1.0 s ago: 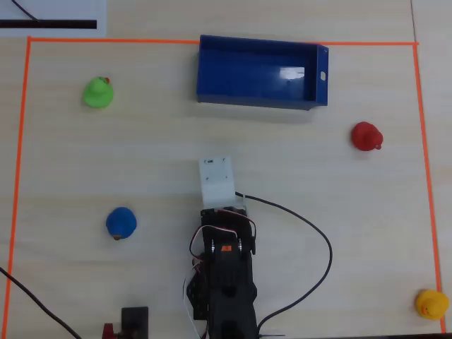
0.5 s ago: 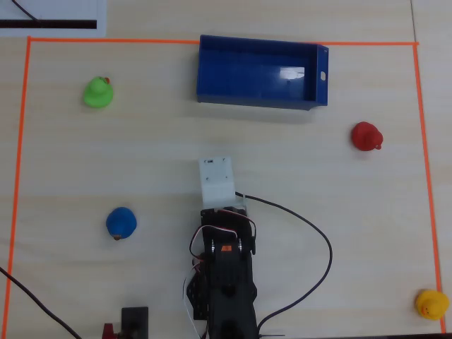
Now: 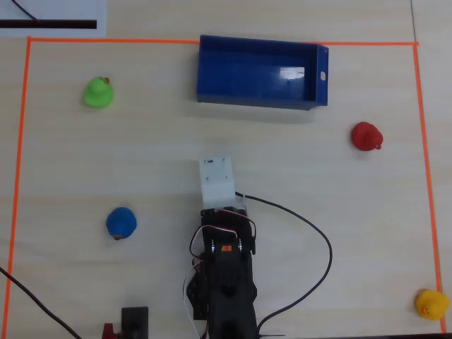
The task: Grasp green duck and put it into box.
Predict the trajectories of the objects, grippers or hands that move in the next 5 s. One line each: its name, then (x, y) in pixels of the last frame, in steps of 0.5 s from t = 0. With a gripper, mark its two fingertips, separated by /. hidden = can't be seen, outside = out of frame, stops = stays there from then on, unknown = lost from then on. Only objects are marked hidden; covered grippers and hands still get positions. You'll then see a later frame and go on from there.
gripper: (223, 209)/(217, 210) (223, 209)/(217, 210) (223, 209)/(217, 210) (223, 209)/(217, 210) (223, 209)/(217, 210) (213, 201)/(213, 201) (139, 118)/(134, 119) (100, 72)/(73, 82) (92, 59)/(65, 70) (108, 75)/(76, 82) (111, 79)/(80, 85)

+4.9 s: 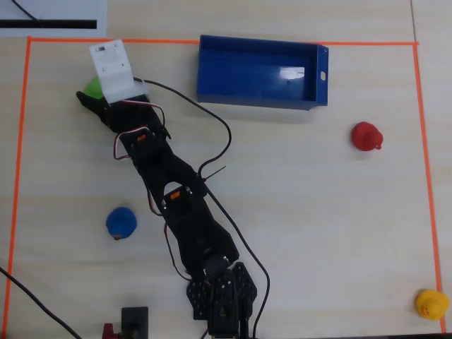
green rubber duck: (99, 91) (100, 90) (145, 76) (201, 60) (256, 43) hidden hidden hidden (285, 81) stops
gripper: (111, 79)/(80, 85) (110, 77)/(84, 83) (112, 76)/(106, 78) (174, 44)/(167, 43) (269, 31)/(263, 29) (290, 53)/(285, 51) (292, 76)/(283, 72) (295, 60)/(278, 50) (239, 141)/(239, 141) (216, 209)/(216, 209) (219, 211)/(219, 211)

